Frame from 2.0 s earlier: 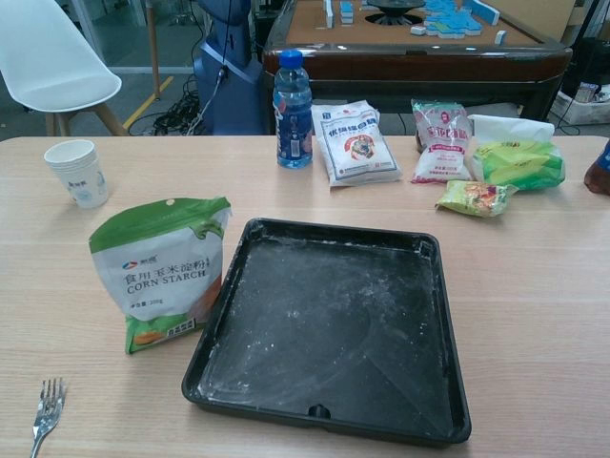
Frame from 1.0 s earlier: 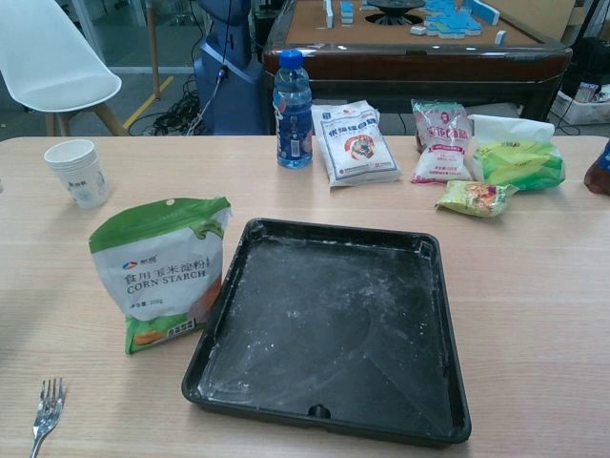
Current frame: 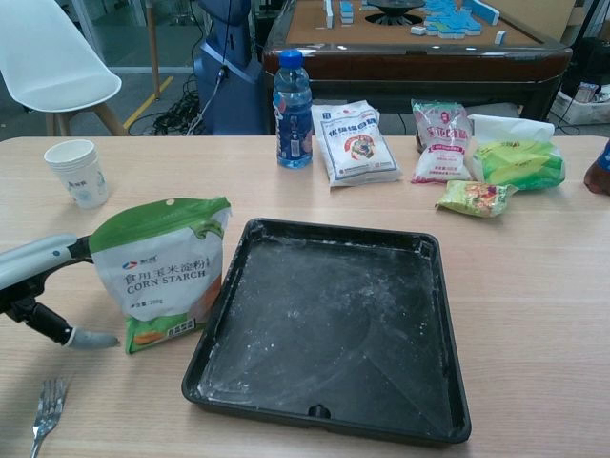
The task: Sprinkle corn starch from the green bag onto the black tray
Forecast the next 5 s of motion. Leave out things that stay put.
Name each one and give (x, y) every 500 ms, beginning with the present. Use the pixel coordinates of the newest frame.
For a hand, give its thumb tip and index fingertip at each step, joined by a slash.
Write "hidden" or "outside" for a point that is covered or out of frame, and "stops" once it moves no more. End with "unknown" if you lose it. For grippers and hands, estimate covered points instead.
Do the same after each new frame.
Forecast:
green and white corn starch bag: (164, 269) (164, 269) (164, 269) (163, 265) (144, 235) (151, 222) (176, 252) (179, 257) (187, 264) (195, 302) (193, 291)
left robot hand: (117, 341)/(154, 239) (152, 331)/(175, 254) (168, 328)/(178, 278) (169, 323)/(175, 281) (158, 291)/(165, 250) (150, 277)/(169, 236) (152, 289)/(187, 248) (155, 276)/(197, 245) (156, 264)/(196, 249) (167, 293)/(204, 281) (165, 283)/(203, 271)

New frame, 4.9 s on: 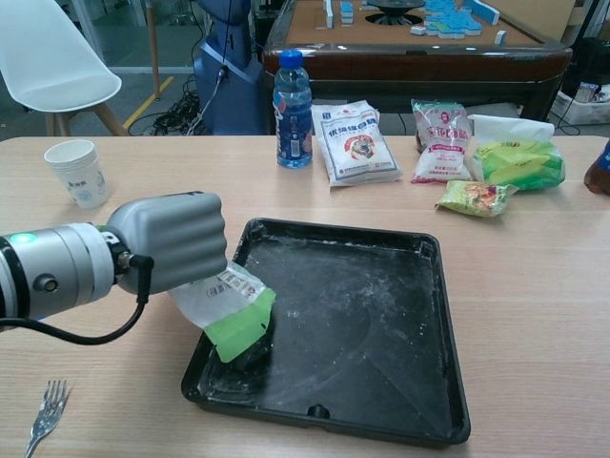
green and white corn starch bag: (193, 288) (192, 299) (193, 302) (193, 302) (208, 286) (202, 247) (184, 229) (180, 223) (188, 240) (173, 255) (166, 262)
left robot hand: (166, 281)/(204, 269) (165, 290)/(202, 279) (167, 294)/(205, 283) (166, 296)/(203, 285) (179, 285)/(214, 269) (188, 271)/(217, 243) (180, 264)/(193, 226) (179, 263)/(185, 226) (186, 279)/(188, 242) (169, 296)/(178, 256) (158, 307)/(175, 258)

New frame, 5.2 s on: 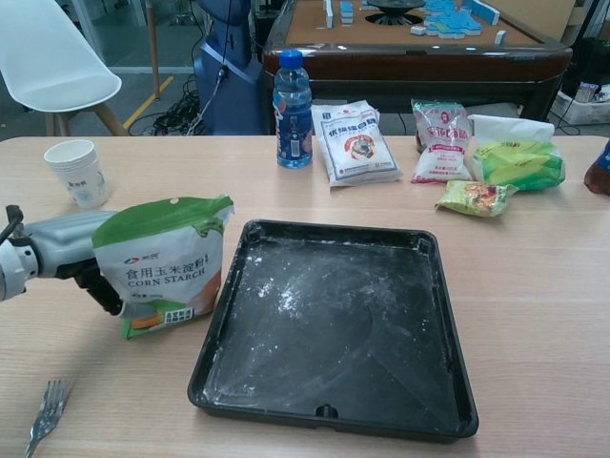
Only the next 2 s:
left robot hand: (155, 309)/(175, 255) (128, 310)/(177, 221) (87, 290)/(145, 195) outside outside

